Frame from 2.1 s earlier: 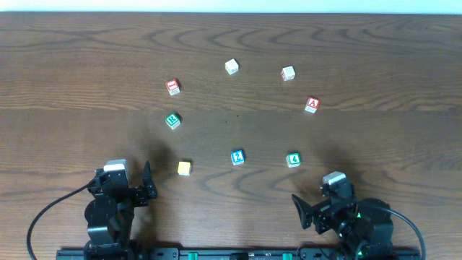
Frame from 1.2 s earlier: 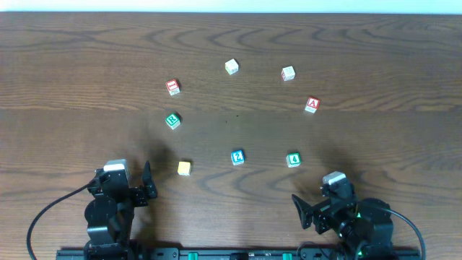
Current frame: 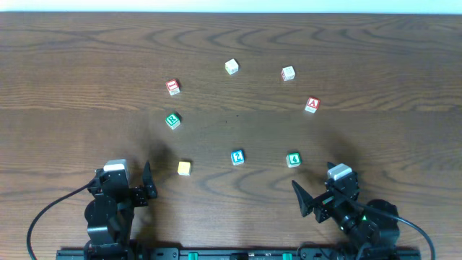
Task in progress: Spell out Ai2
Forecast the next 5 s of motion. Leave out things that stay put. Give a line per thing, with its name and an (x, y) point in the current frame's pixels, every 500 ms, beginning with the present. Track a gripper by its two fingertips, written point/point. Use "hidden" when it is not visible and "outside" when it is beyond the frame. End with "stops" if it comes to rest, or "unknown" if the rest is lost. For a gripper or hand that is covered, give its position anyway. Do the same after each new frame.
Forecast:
robot's left gripper: (110, 166)/(147, 163) (110, 166)/(147, 163) (111, 165)/(147, 161) (121, 154)/(155, 152) (128, 96)/(159, 88) (157, 54)/(185, 42) (161, 77)/(188, 62) (160, 92)/(185, 76) (164, 94)/(185, 81) (167, 95)/(183, 86) (168, 92)/(177, 87)
robot's right gripper: (293, 182)/(326, 165) (292, 193)/(323, 177) stops

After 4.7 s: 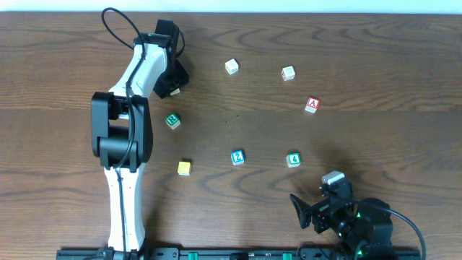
red letter I block: (173, 88) (173, 89) (189, 87) (205, 88) (214, 100) hidden hidden hidden hidden hidden hidden
robot's left gripper: (167, 94)/(179, 86) (169, 92)/(176, 88) (174, 90)/(181, 87) (203, 89)/(211, 90) (218, 105)/(224, 99) (235, 111)/(238, 104) (236, 114)/(237, 106) (243, 112)/(244, 104) (237, 117)/(238, 109) (237, 119)/(238, 111) (238, 121)/(239, 107)

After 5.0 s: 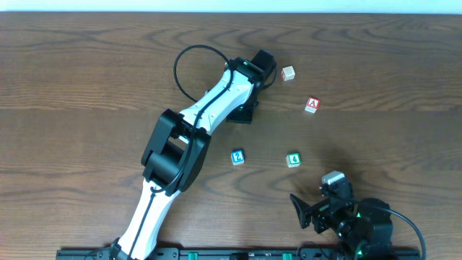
robot's left gripper: (238, 121)/(239, 107) (239, 120)/(240, 110) (239, 119)/(240, 110) (239, 121)/(240, 109) (222, 127)/(223, 112) (165, 79)/(180, 48) (149, 69)/(183, 71) (170, 79)/(200, 92) (201, 121)/(229, 132) (212, 140)/(242, 149) (223, 154)/(253, 162)
robot's right gripper: (292, 196)/(322, 180) (292, 196)/(322, 180) (292, 196)/(322, 180) (292, 196)/(322, 180) (292, 196)/(322, 180) (292, 196)/(322, 180) (292, 196)/(322, 180) (292, 195)/(323, 180) (311, 154)/(352, 136) (339, 142)/(369, 147) (350, 135)/(381, 144)

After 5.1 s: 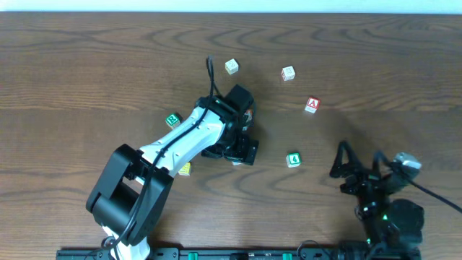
robot's left gripper: (223, 156)/(253, 162) (227, 162)/(258, 165) (230, 165)/(248, 163) (234, 163)/(245, 161) (234, 161)/(242, 160) (230, 120)/(238, 122) (247, 105)/(256, 107) (257, 117)/(265, 118) (259, 115)/(267, 116) (258, 115)/(266, 116) (255, 115)/(269, 116)
robot's right gripper: (343, 141)/(374, 150) (321, 164)/(349, 172) (319, 164)/(347, 172) stops

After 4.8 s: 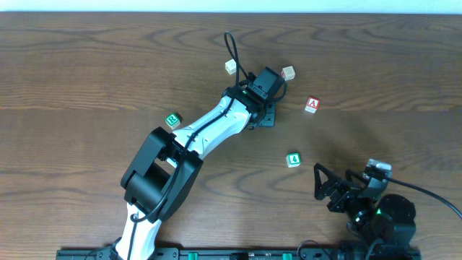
robot's left gripper: (255, 115)/(268, 116) (249, 108)/(266, 109) (125, 75)/(140, 66) (103, 78)/(121, 68) (100, 78)/(122, 67) (99, 78)/(121, 66) (99, 76)/(121, 65) (70, 83)/(92, 71) (51, 90)/(72, 75) (65, 97)/(84, 82) (68, 95)/(88, 81)
robot's right gripper: (317, 165)/(345, 170) (317, 165)/(345, 171) (307, 127)/(336, 134) (302, 87)/(335, 94) (303, 98)/(332, 106) (307, 105)/(320, 109) (308, 104)/(316, 107) (238, 72)/(246, 72) (216, 110)/(225, 108) (221, 109)/(229, 109) (222, 115)/(230, 115)

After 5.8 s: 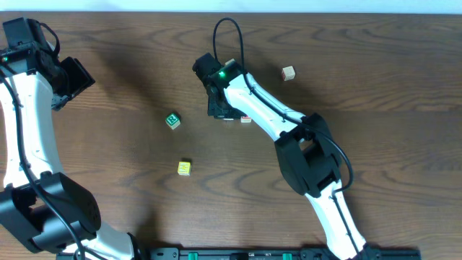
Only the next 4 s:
robot's left gripper: (68, 95)/(88, 81) (68, 95)/(88, 80) (68, 95)/(87, 80) (113, 89)/(125, 83) (184, 102)/(184, 102) (194, 113)/(195, 113) (203, 111)/(203, 111) stops
robot's right gripper: (225, 114)/(233, 114) (224, 114)/(235, 115) (225, 100)/(241, 102) (247, 75)/(247, 75) (331, 58)/(331, 58) (284, 105)/(284, 105) (271, 109)/(271, 109) (261, 113)/(261, 113) (264, 122)/(264, 122)

